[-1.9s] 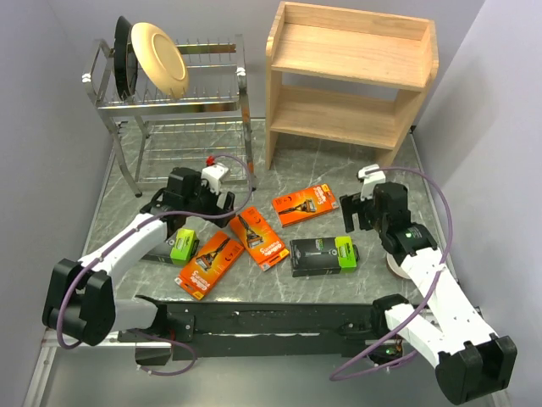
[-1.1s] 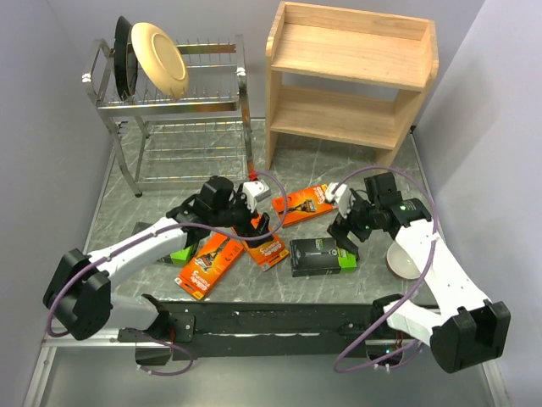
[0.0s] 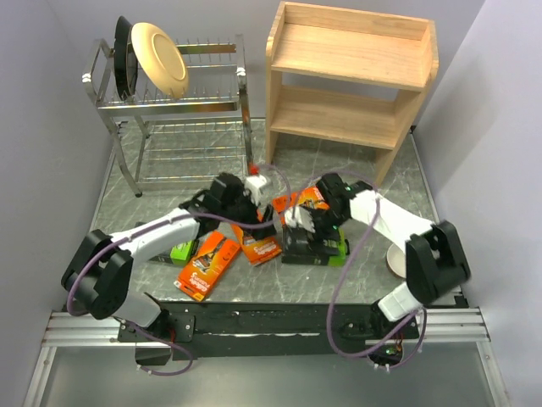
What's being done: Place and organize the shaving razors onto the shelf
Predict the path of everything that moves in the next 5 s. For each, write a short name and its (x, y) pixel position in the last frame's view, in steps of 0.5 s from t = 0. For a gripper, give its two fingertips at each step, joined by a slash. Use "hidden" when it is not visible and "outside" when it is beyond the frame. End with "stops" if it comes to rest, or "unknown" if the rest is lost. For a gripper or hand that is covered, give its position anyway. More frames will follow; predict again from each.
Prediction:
black and green razor box: (314, 246) (301, 231) (298, 228) (298, 228) (296, 227) (293, 219) (287, 213) (286, 219) (278, 223) stops
orange razor pack: (255, 234) (251, 232) (250, 231) (250, 231) (250, 231) (250, 231) (251, 231) (249, 231) (248, 231) (244, 231) (243, 231)
robot's left gripper: (258, 217)/(276, 232) (249, 207)/(269, 214) (249, 210)/(270, 213) (250, 214)/(271, 217) (251, 215)/(272, 217) (260, 222)/(277, 214) (265, 236)/(277, 216) (277, 235)/(285, 216) (270, 233)/(272, 230) (262, 232)/(265, 227) (264, 231)/(267, 226)
robot's right gripper: (319, 258)/(315, 233) (295, 232)/(309, 217) (323, 226)/(340, 231) (329, 241)/(336, 246) (325, 240)/(325, 240) (319, 223)/(319, 223) (307, 213)/(307, 213) (302, 231)/(302, 231) (299, 240)/(304, 251) (297, 238)/(305, 258) (280, 232)/(289, 251)

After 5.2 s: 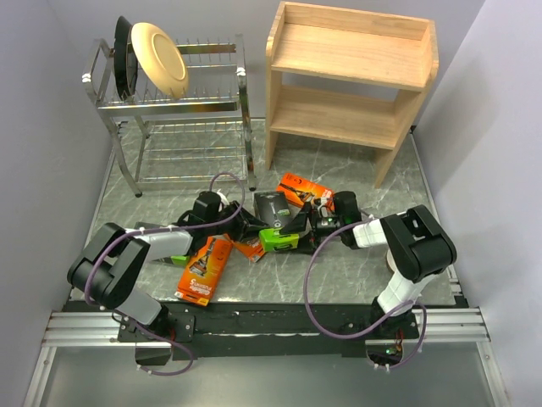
black and green razor box: (276, 220) (298, 193) (324, 162) (342, 130) (346, 125) (349, 125) (352, 125) (352, 125) (354, 123) (358, 117) (372, 121)
robot's left gripper: (264, 231)/(267, 226) (252, 215)/(263, 198) (274, 218)/(287, 225) (278, 203)/(292, 216) (287, 194)/(302, 205) (307, 147)/(307, 147) (317, 135)/(317, 135) (327, 124)/(327, 124) (328, 122)/(330, 123) (323, 114)/(338, 120) (337, 117)/(353, 124)
robot's right gripper: (280, 231)/(286, 247) (292, 222)/(296, 231) (328, 181)/(332, 190) (345, 138)/(349, 149) (345, 131)/(354, 150) (354, 129)/(362, 150) (368, 151)/(370, 154) (355, 161)/(355, 161) (354, 151)/(354, 151) (348, 147)/(348, 147) (367, 150)/(367, 150)

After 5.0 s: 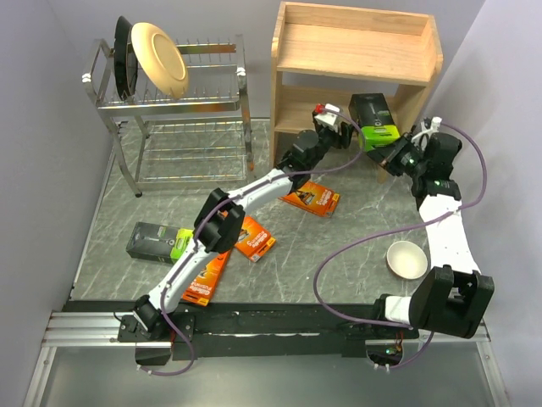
black and green razor box: (373, 121) (379, 123) (379, 123) (379, 123) (379, 123) (379, 123) (378, 127) (378, 135) (381, 141) stops
wooden two-tier shelf: (353, 85) (353, 85) (353, 85) (353, 85) (353, 85) (354, 85) (354, 89) (354, 97) (356, 103) stops
robot's left gripper: (339, 117)/(356, 125) (338, 115)/(356, 122) (318, 124)/(338, 136) (275, 100)/(307, 110) (265, 102)/(290, 105) (273, 97)/(281, 98) (276, 98)/(279, 98) (274, 113)/(277, 114) (271, 121)/(282, 123) (277, 151)/(300, 161) (340, 154)/(340, 154)
robot's right gripper: (369, 153)/(369, 153) (377, 161)/(377, 161) (396, 153)/(403, 158) (403, 133)/(424, 143) (394, 126)/(415, 135) (399, 122)/(415, 127) (408, 124)/(410, 124) (409, 137)/(413, 138) (409, 142)/(416, 143) (402, 139)/(425, 147) (428, 158)/(431, 161)

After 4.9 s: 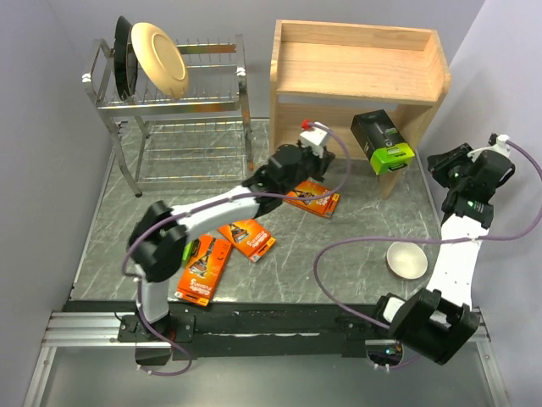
robot's left gripper: (334, 155)/(334, 155) (353, 136)/(353, 136) (363, 132)/(363, 132) (363, 129)/(363, 129) (374, 127)/(374, 127) (380, 131)/(380, 131) (384, 131)/(387, 133) (350, 118)/(350, 118) (369, 133)/(369, 133) stops
robot's right gripper: (429, 157)/(433, 161) (417, 158)/(419, 161) (405, 160)/(407, 163) (412, 156)/(416, 159) (412, 159)/(415, 163) (408, 160)/(412, 163) (392, 163)/(396, 164) (390, 159)/(394, 161) (391, 162)/(394, 164) (385, 165)/(387, 166) (385, 165)/(386, 165)

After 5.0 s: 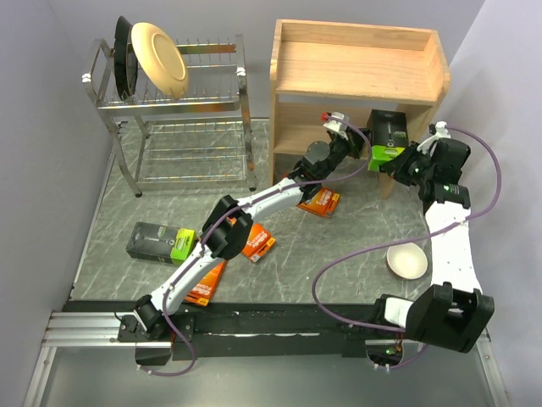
black and green razor box: (162, 243) (162, 243) (162, 243) (162, 243) (162, 243) (162, 243) (162, 243) (162, 243) (161, 243) (174, 228) (177, 231)
robot's left gripper: (370, 132)/(370, 132) (369, 132)/(369, 132) (359, 135)/(360, 135) (289, 164)/(309, 183) (154, 216)/(180, 202) (128, 252)/(137, 225) (148, 265)/(154, 240) (150, 262)/(155, 238) (153, 257)/(160, 229) (166, 253)/(168, 224) (172, 251)/(170, 223)
robot's right gripper: (385, 165)/(386, 166) (385, 156)/(387, 156) (386, 150)/(388, 152) (371, 155)/(390, 158) (268, 212)/(286, 195) (208, 225)/(221, 221) (197, 236)/(205, 237) (194, 243)/(199, 244) (196, 241)/(196, 241) (204, 223)/(204, 223) (202, 235)/(202, 235)

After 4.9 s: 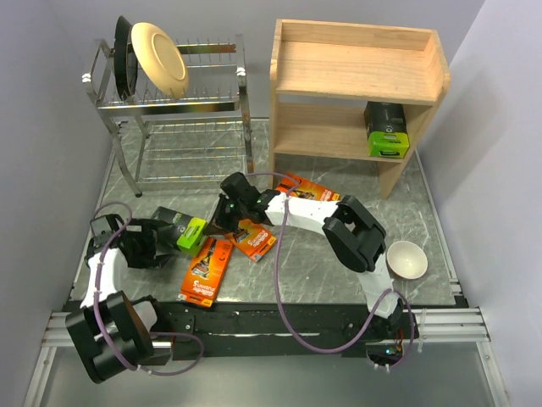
black and green razor box: (177, 231) (175, 231) (179, 229) (183, 223) (196, 210) (228, 201) (237, 194) (247, 187) (272, 173) (290, 169) (303, 156)
robot's left gripper: (172, 253)/(171, 225) (173, 252)/(172, 224) (176, 243)/(172, 217) (172, 233)/(173, 219) (186, 217)/(188, 207) (224, 205)/(224, 196) (236, 196)/(236, 186) (238, 193)/(238, 184) (227, 187)/(229, 177) (219, 192)/(222, 181) (220, 193)/(222, 180)
robot's right gripper: (205, 233)/(205, 233) (201, 233)/(201, 233) (196, 236)/(197, 237) (213, 195)/(223, 201) (250, 186)/(267, 190) (261, 219)/(267, 217) (254, 222)/(260, 221) (253, 216)/(256, 216) (284, 193)/(288, 193) (302, 193)/(306, 194) (318, 179)/(324, 183)

